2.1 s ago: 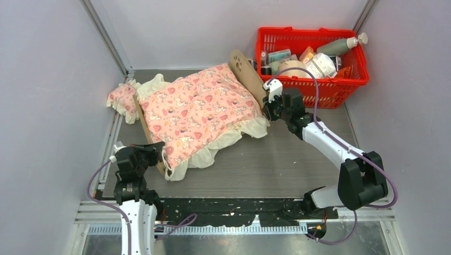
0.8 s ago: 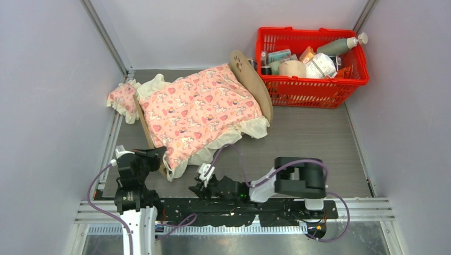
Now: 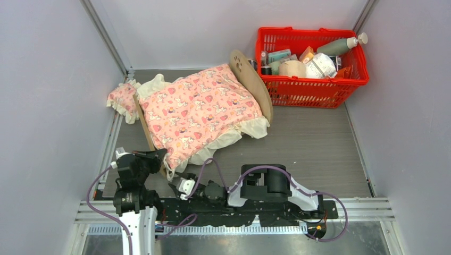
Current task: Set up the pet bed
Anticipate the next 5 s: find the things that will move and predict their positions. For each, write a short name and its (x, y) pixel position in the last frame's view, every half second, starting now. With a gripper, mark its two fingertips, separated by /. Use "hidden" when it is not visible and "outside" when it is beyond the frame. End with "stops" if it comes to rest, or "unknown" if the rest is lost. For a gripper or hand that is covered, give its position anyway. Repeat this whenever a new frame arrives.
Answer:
robot's left gripper: (164, 150)/(164, 150) (164, 150)/(164, 150) (162, 150)/(162, 150) (159, 149)/(159, 149) (152, 149)/(154, 146) (156, 149)/(159, 147) (159, 154)/(163, 153) (162, 156)/(166, 154) (161, 160)/(166, 158) (161, 160)/(166, 158) (164, 161)/(165, 160)
robot's right gripper: (168, 184)/(173, 172) (170, 178)/(171, 177) (175, 182)/(175, 182) (180, 183)/(180, 182) (179, 181)/(179, 181) (179, 179)/(179, 179) (182, 177)/(182, 177) stops

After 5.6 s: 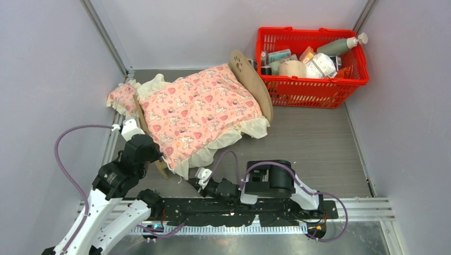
robot's left gripper: (158, 145)/(158, 145) (139, 146)/(140, 146) (129, 139)/(129, 139) (121, 132)/(122, 132) (142, 155)/(149, 148) (157, 166)/(160, 161) (156, 164)/(156, 164) (144, 158)/(144, 158) (147, 144)/(147, 143) (152, 132)/(152, 132) (146, 120)/(147, 120)
robot's right gripper: (187, 180)/(187, 180) (171, 179)/(171, 179) (181, 187)/(182, 187) (179, 191)/(179, 191) (177, 190)/(177, 190) (177, 190)/(178, 190) (177, 190)/(178, 190) (177, 188)/(177, 187) (176, 184)/(176, 184) (178, 183)/(178, 183) (174, 186)/(175, 186)

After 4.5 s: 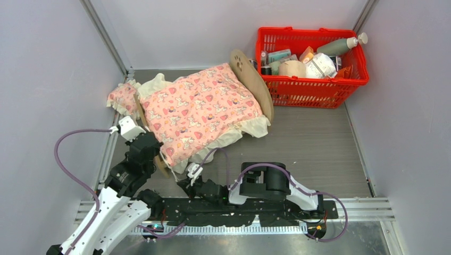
robot's left gripper: (151, 132)/(152, 132) (146, 120)/(146, 119) (141, 135)/(151, 130) (161, 136)/(172, 133) (165, 142)/(173, 138) (166, 142)/(174, 138) (163, 143)/(171, 140) (160, 143)/(168, 139) (135, 140)/(151, 134) (150, 143)/(151, 143) (149, 140)/(150, 140)
robot's right gripper: (178, 183)/(178, 183) (174, 187)/(174, 186) (189, 183)/(191, 180) (200, 166)/(208, 160) (176, 170)/(183, 162) (176, 171)/(177, 170) (171, 174)/(172, 174) (173, 183)/(177, 180) (202, 158)/(213, 150) (240, 134)/(257, 126) (260, 130)/(278, 124)

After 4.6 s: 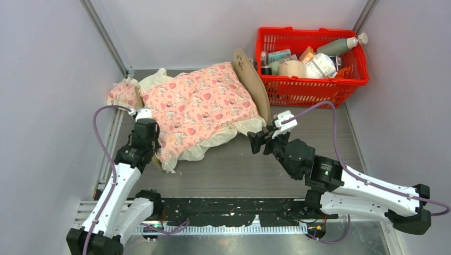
large pink ruffled cushion with ties: (199, 113) (201, 119) (204, 123) (205, 120) stops
robot's left gripper: (150, 141)/(151, 141) (146, 144)/(147, 144) (148, 148)/(149, 147) (137, 128)/(150, 127) (150, 114)/(166, 116) (230, 142)/(238, 155) (255, 152)/(259, 164) (246, 136)/(247, 138) (253, 152)/(257, 168) (251, 133)/(252, 134) (242, 121)/(242, 121)
robot's right gripper: (248, 133)/(266, 126) (265, 126)/(285, 121) (262, 112)/(273, 109) (263, 113)/(270, 113) (270, 118)/(283, 115) (277, 144)/(289, 142) (288, 139)/(304, 139) (287, 140)/(302, 140) (290, 139)/(306, 138) (286, 140)/(297, 138) (260, 143)/(270, 139)

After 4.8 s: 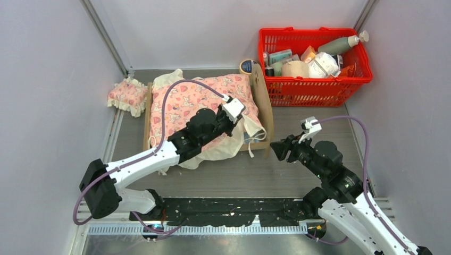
robot's left gripper: (243, 116)/(243, 116) (237, 116)/(237, 116) (227, 108)/(227, 108) (218, 103)/(218, 103) (216, 104)/(216, 104) (213, 104)/(213, 104) (214, 105)/(214, 105) stops
robot's right gripper: (271, 143)/(280, 140) (255, 134)/(265, 129) (252, 126)/(262, 120) (249, 125)/(257, 120) (250, 124)/(250, 124) (260, 106)/(260, 106) (265, 102)/(266, 102) (263, 98)/(264, 97) (264, 99)/(264, 99) (254, 123)/(258, 120) (238, 134)/(245, 129)

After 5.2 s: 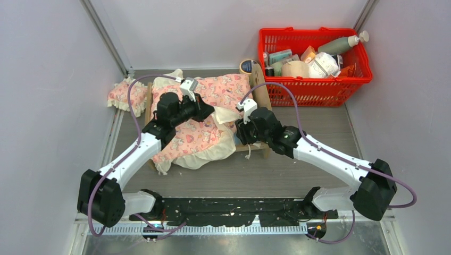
robot's left gripper: (214, 108)/(214, 108) (212, 109)/(213, 109) (211, 111)/(211, 111) (209, 111)/(209, 111) (209, 111)/(209, 111) (211, 113)/(211, 113) (215, 114)/(216, 114) (218, 115)/(218, 115) (223, 120)/(223, 120) (234, 128)/(234, 129) (232, 129)/(237, 132)
robot's right gripper: (237, 135)/(245, 130) (231, 139)/(234, 137) (239, 138)/(247, 134) (241, 133)/(249, 128) (235, 134)/(240, 131) (249, 125)/(250, 125) (258, 116)/(258, 116) (258, 119)/(258, 119) (252, 129)/(260, 124) (260, 133)/(270, 129) (258, 159)/(265, 157)

